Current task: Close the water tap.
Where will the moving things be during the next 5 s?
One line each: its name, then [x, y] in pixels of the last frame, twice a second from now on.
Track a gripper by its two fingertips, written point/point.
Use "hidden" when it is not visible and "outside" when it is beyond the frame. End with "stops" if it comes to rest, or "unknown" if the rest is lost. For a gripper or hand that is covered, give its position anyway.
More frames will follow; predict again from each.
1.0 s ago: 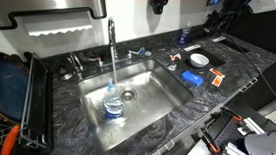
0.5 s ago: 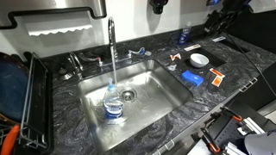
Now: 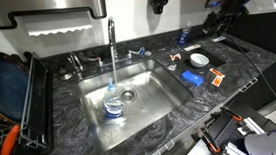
gripper: [217, 34]/[203, 37] [200, 48]/[185, 45] [179, 52]/[165, 44] [166, 51]/[153, 43] [162, 53]/[151, 44] [152, 60]/[144, 50] [150, 61]/[145, 51] [151, 59]/[147, 50] [146, 55]/[143, 45] [141, 51]/[140, 46] [139, 46]/[139, 45]

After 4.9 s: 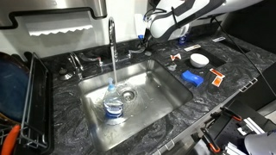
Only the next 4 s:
gripper: [139, 47]/[139, 46] [142, 42]/[142, 42] [139, 44]/[139, 44] [142, 44]/[142, 44] [148, 49]/[148, 49] [146, 51]/[146, 51] [142, 48]/[142, 48] [142, 45]/[142, 45] [139, 46]/[139, 46]

